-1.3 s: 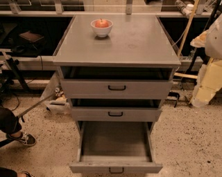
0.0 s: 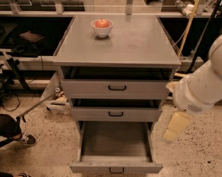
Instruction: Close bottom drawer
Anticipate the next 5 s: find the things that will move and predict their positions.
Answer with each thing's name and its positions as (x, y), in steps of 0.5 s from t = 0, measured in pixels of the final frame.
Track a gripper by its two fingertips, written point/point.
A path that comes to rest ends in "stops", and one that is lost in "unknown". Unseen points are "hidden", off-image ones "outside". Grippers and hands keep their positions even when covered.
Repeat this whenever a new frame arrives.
robot gripper with yellow fingers: (166, 141)/(167, 86) (151, 158)/(155, 113) (146, 164)/(151, 123) (144, 166)/(150, 129) (141, 170)/(148, 142) (137, 175)/(146, 155) outside outside outside outside outside

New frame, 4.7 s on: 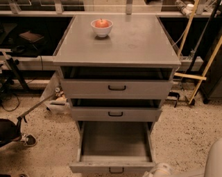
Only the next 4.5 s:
gray drawer with black handle: (116, 146) (116, 146) (115, 139) (115, 132) (115, 131) (115, 129) (114, 125) (114, 123) stops
robot gripper with yellow fingers: outside outside outside (112, 176)/(118, 163) (111, 176)/(117, 156) (108, 165)/(114, 146) (106, 161)/(112, 142) (103, 155)/(110, 138) (103, 154)/(110, 137) (102, 152)/(109, 136)

